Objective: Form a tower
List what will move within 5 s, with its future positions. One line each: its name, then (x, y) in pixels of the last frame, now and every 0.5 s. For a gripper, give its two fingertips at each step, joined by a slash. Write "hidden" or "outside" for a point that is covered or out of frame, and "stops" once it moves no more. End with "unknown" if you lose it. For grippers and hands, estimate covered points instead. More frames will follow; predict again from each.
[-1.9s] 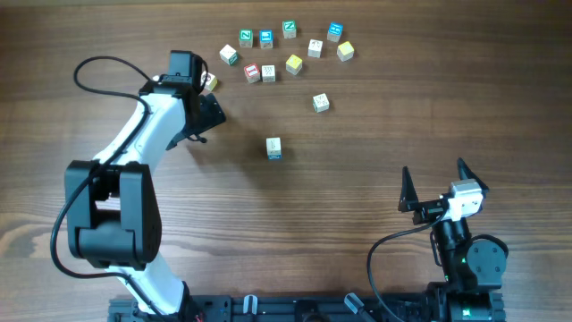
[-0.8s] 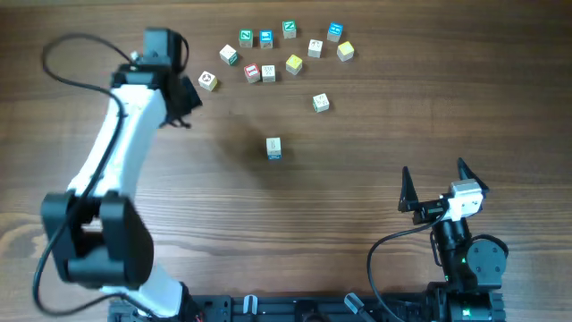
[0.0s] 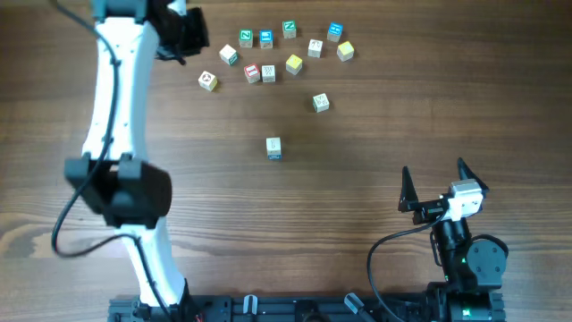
robot's left gripper: (200, 46)/(200, 46) (264, 57)/(266, 57) (228, 62)/(234, 61) (205, 70)/(218, 67) (194, 75)/(228, 72) (199, 80)/(223, 78) (203, 74)/(220, 73) (203, 80)/(219, 79) (200, 70)/(222, 68) (204, 83)/(219, 83) (205, 90)/(217, 90)

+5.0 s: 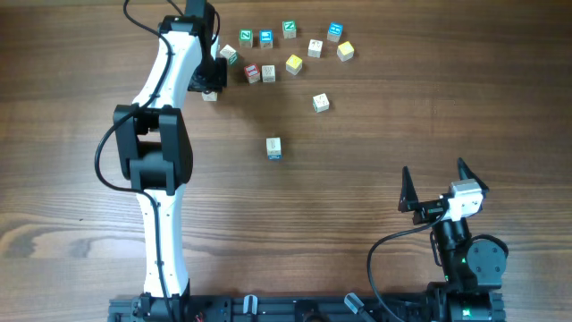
white and yellow block with ball picture: (209, 92) (211, 95) (213, 95) (214, 94) (215, 91) (217, 89) (220, 91) (234, 96) (255, 105) (260, 111) (261, 111)
robot's left gripper: (205, 90)/(217, 90) (207, 93)/(224, 92) (209, 93)/(225, 93) (209, 94)/(226, 93) (209, 93)/(221, 93) (206, 76)/(213, 75) (221, 90)/(226, 89) (228, 90)/(234, 89) (254, 98)/(261, 97) (257, 106)/(264, 105) (257, 106)/(264, 105)

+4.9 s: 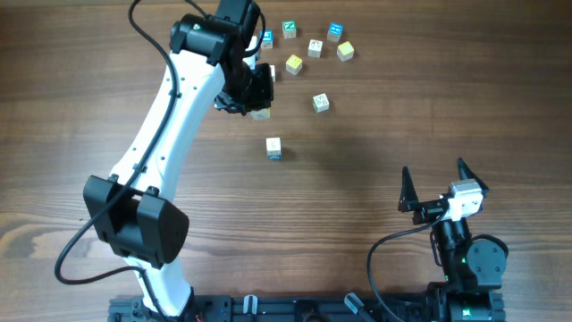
white and yellow block with ball picture: (260, 111) (265, 113) (267, 116) (268, 118) (270, 121) (272, 127) (274, 132) (274, 132) (280, 137) (275, 136) (273, 139)
robot's left gripper: (257, 106)/(264, 105) (263, 110)/(270, 109) (263, 112)/(270, 111) (264, 113)/(272, 112) (264, 113)/(272, 112) (267, 127)/(274, 126) (270, 129)/(278, 128) (270, 129)/(277, 128) (275, 132)/(282, 131) (270, 133)/(277, 133) (269, 137)/(276, 137)

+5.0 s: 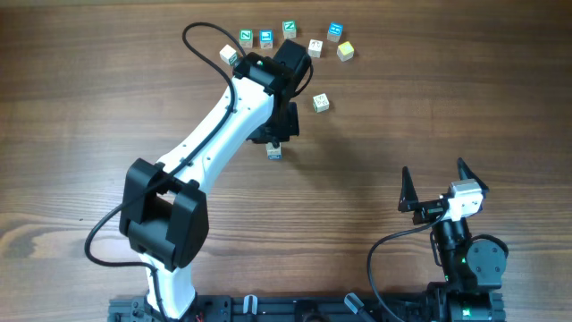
robot's left gripper: (269, 137)/(276, 137) (271, 137)/(278, 136) (271, 136)/(278, 135) (271, 137)/(278, 137) (271, 137)/(278, 137) (269, 137)/(277, 137) (266, 137)/(280, 137) (267, 137)/(279, 137) (260, 138)/(286, 136) (173, 121)/(211, 102) (135, 128)/(169, 102)

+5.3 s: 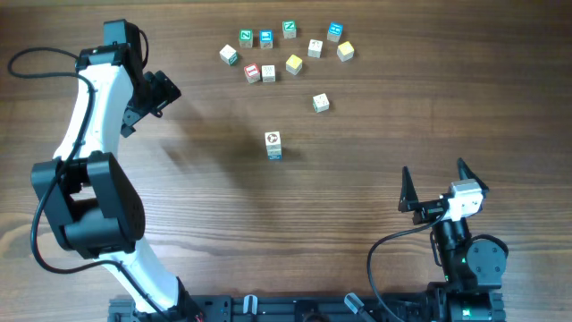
robot's right gripper: (406, 168)/(456, 159) (406, 168)/(456, 159) (408, 158)/(459, 141) (408, 71)/(453, 74) (333, 93)/(364, 95) (253, 125)/(292, 121) (252, 131)/(283, 127) (258, 150)/(287, 147) (261, 153)/(288, 151) (269, 154)/(281, 153) (255, 155)/(295, 152)

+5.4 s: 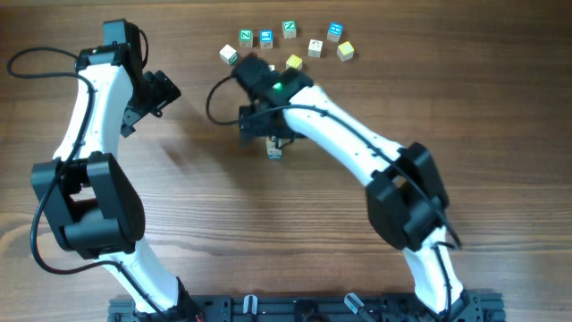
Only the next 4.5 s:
robot's right gripper: (251, 131)/(292, 129) (301, 79)/(345, 88) (337, 63)/(379, 76) (333, 49)/(375, 62) (332, 65)/(357, 72) (341, 65)/(345, 67) (336, 35)/(337, 36) (283, 46)/(314, 51) (286, 49)/(313, 60) (293, 62)/(311, 69)

